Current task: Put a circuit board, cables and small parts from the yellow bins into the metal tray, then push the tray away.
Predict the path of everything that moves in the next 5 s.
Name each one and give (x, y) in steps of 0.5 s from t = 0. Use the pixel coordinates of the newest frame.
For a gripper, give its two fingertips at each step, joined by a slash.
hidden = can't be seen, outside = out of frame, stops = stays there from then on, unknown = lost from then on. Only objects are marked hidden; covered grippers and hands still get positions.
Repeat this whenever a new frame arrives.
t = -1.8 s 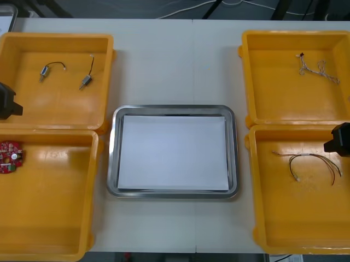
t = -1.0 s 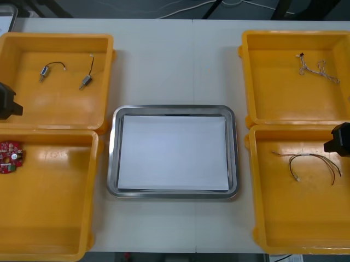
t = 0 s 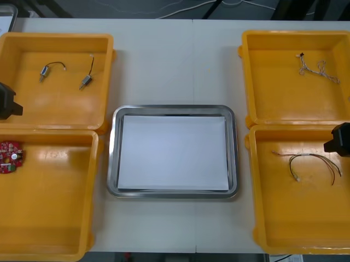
multicolored wire harness: (311, 165) (311, 165) (311, 165) (311, 165) (311, 165) (311, 165) (311, 165) (311, 164) (312, 164) (317, 167) (323, 172)
robot's left gripper: (20, 112)/outside (20, 112)/outside (20, 112)/outside (20, 112)/outside (24, 122)/(3, 123) (23, 134)/(3, 136) (5, 156)/outside (6, 150)/outside (1, 159)/outside outside (1, 163)/outside
robot's right gripper: (325, 150)/(346, 151) (325, 150)/(346, 151) (325, 150)/(346, 151) (325, 150)/(346, 151) (320, 154)/(340, 156) (304, 160)/(323, 162) (295, 168)/(313, 169) (285, 173)/(302, 173) (287, 173)/(301, 174) (294, 173)/(294, 173) (308, 176)/(308, 176)

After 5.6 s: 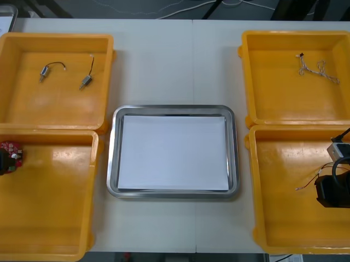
red circuit board: (7, 157) (7, 157) (7, 157) (7, 157) (7, 157) (6, 157) (6, 157) (7, 158) (9, 161) (10, 163) (9, 165)
multicolored wire harness: (331, 179) (323, 190) (315, 201) (312, 204) stops
robot's left gripper: (13, 162)/outside (18, 161)/(0, 163) (17, 160)/(0, 160) (18, 164)/(1, 164) (19, 165)/(2, 165) (18, 166)/(2, 166) (13, 167)/(9, 167) (12, 167)/(10, 167) (15, 173)/(13, 173) (16, 174)/(13, 174) (12, 179)/(9, 178)
robot's right gripper: (320, 195)/(321, 195) (312, 211)/(313, 211) (305, 211)/(320, 212) (305, 204)/(325, 208) (296, 186)/(314, 199) (301, 183)/(315, 199) (299, 181)/(312, 197) (293, 184)/(305, 200) (291, 187)/(303, 202) stops

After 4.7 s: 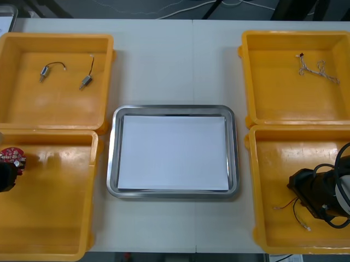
red circuit board: (10, 163) (8, 165) (10, 159) (30, 148) (58, 141) (86, 142) (113, 144) hidden hidden hidden hidden
multicolored wire harness: (312, 204) (312, 204) (310, 202) (308, 195) (310, 185) (318, 176) (326, 168) (323, 161) (319, 151) (312, 142) (308, 140)
robot's left gripper: (14, 175)/(12, 175) (9, 179)/(6, 178) (10, 173)/(7, 173) (35, 160)/(32, 159) (69, 150)/(67, 150) (100, 152)/(97, 153) (121, 156)/(118, 156) (140, 162)/(138, 162) (140, 169)/(138, 169) (149, 174)/(146, 174) (146, 180)/(143, 180)
robot's right gripper: (289, 187)/(301, 202) (290, 186)/(302, 202) (296, 193)/(296, 194) (296, 192)/(296, 192) (301, 179)/(301, 179) (318, 176)/(319, 176) (320, 170)/(321, 170) (319, 169)/(319, 168) (318, 154)/(319, 154) (315, 152)/(315, 152) (312, 151)/(312, 150)

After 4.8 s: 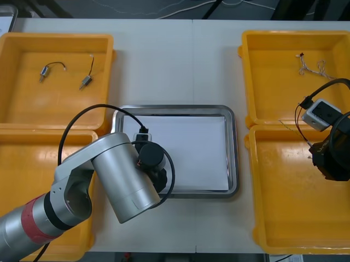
multicolored wire harness: (309, 140) (307, 140) (306, 141) (300, 143) (254, 147) (223, 153) (201, 160) (192, 165) stops
robot's left gripper: (146, 179)/(144, 179) (152, 179)/(137, 179) (155, 179)/(137, 178) (146, 169)/(127, 169) (106, 129)/(86, 131) (79, 116)/(58, 115) (58, 107)/(38, 104) (53, 98)/(34, 98) (50, 79)/(32, 81) (48, 70)/(31, 67) (47, 66)/(29, 64)
robot's right gripper: (312, 151)/(312, 151) (310, 152)/(310, 151) (309, 152)/(309, 152) (309, 153)/(309, 153) (258, 156)/(258, 155) (235, 164)/(235, 164) (209, 168)/(209, 167) (200, 173)/(200, 172) (197, 175)/(197, 174) (197, 184)/(195, 166) (210, 170)/(211, 151)

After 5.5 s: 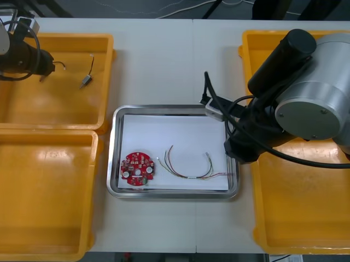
small solenoid with black lead: (49, 70) (49, 70) (49, 70) (50, 71) (52, 73) (54, 74) (55, 76) (56, 82) (70, 90) (91, 98) (114, 112)
robot's left gripper: (54, 68)/(37, 66) (55, 66)/(39, 64) (54, 70)/(38, 68) (51, 75)/(39, 74) (49, 76)/(44, 76) (53, 81)/(48, 81) (53, 79)/(48, 78) (50, 89)/(45, 88) (65, 96)/(59, 96) (88, 104)/(82, 105) (112, 120)/(106, 120)
robot's right gripper: (229, 154)/(240, 138) (250, 138)/(268, 131) (283, 124)/(304, 124) (292, 119)/(311, 119) (297, 89)/(316, 91) (304, 73)/(322, 76) (316, 62)/(334, 65) (308, 55)/(326, 58) (300, 57)/(316, 61) (295, 62)/(310, 66) (296, 69)/(304, 71)

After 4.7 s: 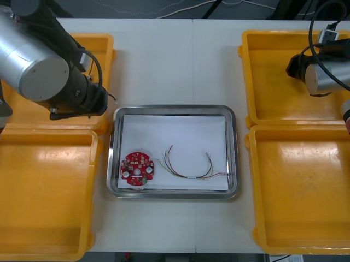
small solenoid with black lead: (99, 102) (120, 117) (127, 124) hidden hidden hidden hidden (135, 128) stops
robot's left gripper: (96, 111)/(90, 111) (118, 125)/(113, 124) (130, 133)/(125, 132) (132, 133)/(127, 132) (132, 134)/(127, 133) (138, 134)/(124, 132) (138, 134)/(121, 132) (135, 126)/(116, 125) (121, 105)/(101, 107) (97, 92)/(79, 89) (84, 83)/(66, 81)
robot's right gripper: (293, 66)/(308, 70) (300, 69)/(300, 70) (304, 67)/(304, 68) (291, 79)/(291, 79) (281, 89)/(281, 89) (280, 87)/(295, 94) (288, 71)/(300, 83) (290, 73)/(298, 87) (288, 81)/(295, 95) (287, 82)/(293, 96) (287, 87)/(292, 101)

